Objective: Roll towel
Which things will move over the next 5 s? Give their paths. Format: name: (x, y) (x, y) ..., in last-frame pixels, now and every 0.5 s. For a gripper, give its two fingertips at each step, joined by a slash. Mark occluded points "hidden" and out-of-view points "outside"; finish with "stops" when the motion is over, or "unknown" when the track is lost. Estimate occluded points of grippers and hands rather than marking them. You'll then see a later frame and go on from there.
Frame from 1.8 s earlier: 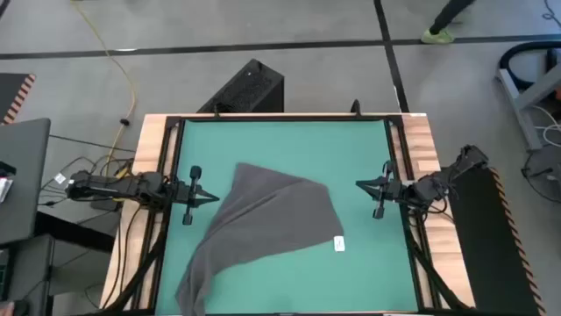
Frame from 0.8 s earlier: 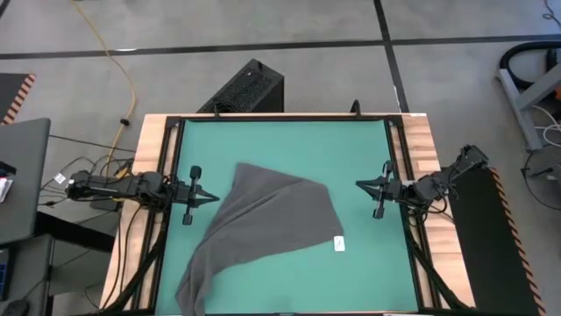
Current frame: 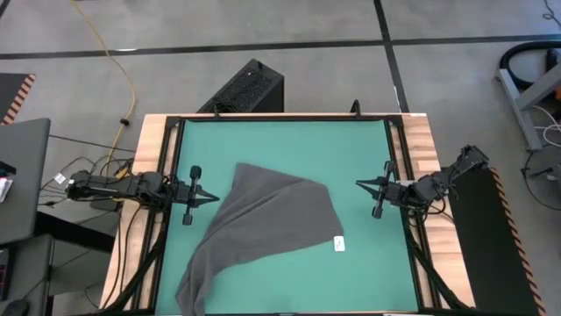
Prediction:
robot's left gripper: (219, 199)/(219, 199) (218, 198)/(218, 198) (220, 188)/(220, 188) (219, 182)/(219, 183) (219, 180)/(219, 183) (216, 185)/(215, 192) (221, 186)/(219, 199) (220, 230)/(217, 244) (206, 266)/(207, 280) (205, 292)/(206, 307) (207, 302)/outside
robot's right gripper: (354, 183)/(355, 181) (355, 180)/(356, 178) (356, 177)/(357, 174) (355, 176)/(356, 174) (354, 199)/(354, 196) (359, 191)/(359, 188) (362, 186)/(361, 182) (329, 228)/(326, 210) (309, 254)/(306, 238) (310, 256)/(307, 241) (311, 251)/(310, 236)

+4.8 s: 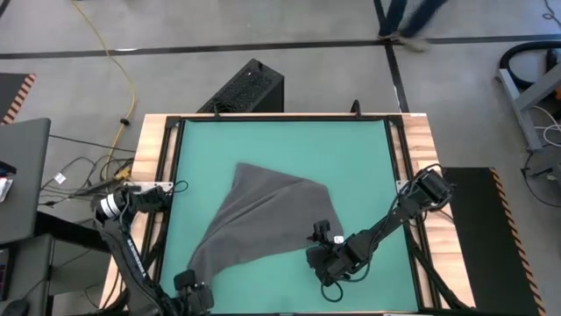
gray towel: (262, 224) (262, 224) (262, 224) (260, 223) (260, 223) (260, 226) (256, 231) (253, 233) (253, 233) (254, 233) (256, 229)
robot's left gripper: (208, 299)/(211, 313) (208, 300)/(212, 313) (204, 292)/(206, 297) (197, 281)/(197, 281) (208, 266)/(208, 266) (216, 264)/(216, 264) outside outside (224, 295)/(227, 309) (221, 289)/(224, 302) (218, 284)/(218, 287)
robot's right gripper: (310, 253)/(308, 238) (313, 249)/(312, 235) (315, 234)/(315, 233) (312, 236)/(312, 236) (325, 220)/(325, 220) (320, 215)/(320, 215) (320, 214)/(320, 214) (320, 214)/(320, 214) (320, 215)/(320, 214) stops

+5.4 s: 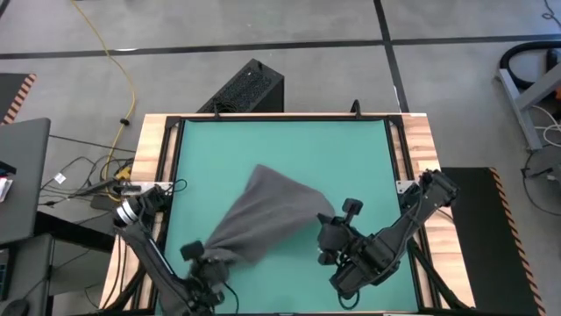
gray towel: (266, 219) (271, 207) (279, 145) (279, 130) (282, 163) (283, 198) (284, 205) stops
robot's left gripper: (216, 259)/(216, 259) (236, 199)/(236, 199) (202, 105)/(202, 105) (203, 114)/(203, 114) (210, 187)/(210, 187) (210, 240)/(211, 241) (216, 221)/(217, 231) (207, 204)/(207, 213) (198, 193)/(202, 200) (190, 190)/(197, 194) (193, 197)/(200, 201)
robot's right gripper: (318, 213)/(318, 213) (312, 165)/(312, 165) (371, 80)/(371, 80) (359, 105)/(359, 105) (348, 180)/(348, 180) (364, 230)/(366, 226) (359, 230)/(362, 219) (345, 200)/(344, 189) (354, 176)/(359, 167) (354, 181)/(361, 175) (352, 175)/(361, 168)

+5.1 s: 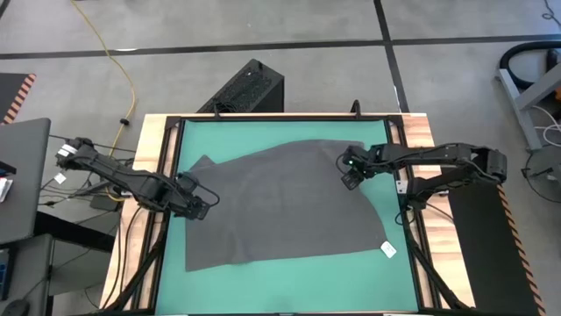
gray towel: (284, 205) (284, 205) (284, 205) (284, 205) (284, 205) (284, 205) (284, 204) (284, 204) (291, 179) (290, 154) (285, 178)
robot's left gripper: (194, 200)/(201, 204) (190, 195)/(197, 198) (188, 196)/(196, 199) (185, 201)/(193, 204) (187, 202)/(194, 205) (193, 206)/(201, 208) (201, 210)/(206, 212) (208, 210)/(208, 210) (212, 164)/(212, 164) (205, 130)/(205, 130) (214, 180)/(214, 180)
robot's right gripper: (351, 175)/(361, 168) (354, 175)/(365, 169) (351, 170)/(362, 164) (347, 168)/(357, 162) (352, 171)/(363, 166) (351, 172)/(362, 168) (354, 172)/(354, 172) (347, 170)/(348, 169) (366, 137)/(366, 137) (378, 117)/(379, 117) (365, 196)/(366, 195)

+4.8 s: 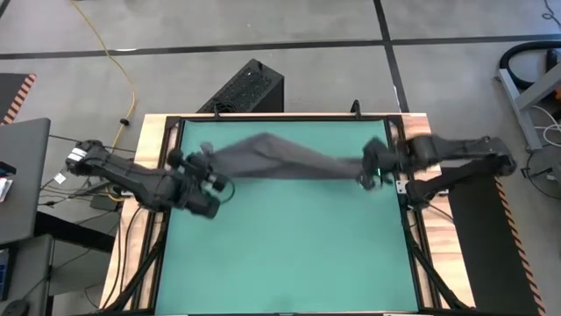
gray towel: (280, 162) (293, 203) (292, 213) (292, 213) (292, 213) (292, 213) (292, 213) (294, 219) (286, 233) (282, 236) (276, 220)
robot's left gripper: (214, 155)/(214, 155) (214, 209)/(214, 209) (218, 235)/(221, 239) (210, 220)/(214, 224) (209, 217)/(214, 220) (215, 217)/(219, 219) (219, 225)/(221, 226) (221, 243)/(221, 243) (191, 262)/(191, 262) (206, 266)/(206, 266) (199, 199)/(199, 199)
robot's right gripper: (366, 166)/(366, 165) (372, 239)/(373, 238) (378, 253)/(379, 250) (378, 255)/(379, 252) (377, 257)/(378, 255) (377, 258)/(378, 255) (377, 259)/(378, 256) (377, 259)/(378, 256) (380, 259)/(381, 256) (365, 244)/(365, 243) (350, 185)/(351, 185)

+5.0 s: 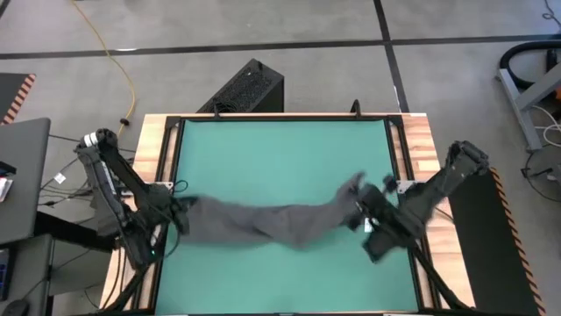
gray towel: (276, 220) (278, 208) (280, 195) (288, 226) (288, 231) (288, 232) (289, 237) stops
robot's left gripper: (199, 199)/(199, 199) (187, 154)/(187, 154) (178, 217)/(178, 217) (187, 249)/(187, 249) (192, 261)/(193, 267) (206, 232)/(207, 238) (226, 249)/(227, 254) (233, 240)/(234, 245) (235, 227)/(236, 238) stops
robot's right gripper: (350, 185)/(351, 185) (379, 116)/(380, 116) (381, 200)/(382, 199) (391, 236)/(393, 233) (385, 254)/(388, 245) (371, 239)/(375, 234) (367, 270)/(368, 264) (357, 243)/(359, 233) (367, 232)/(370, 217) (387, 238)/(392, 225) (388, 249)/(394, 236)

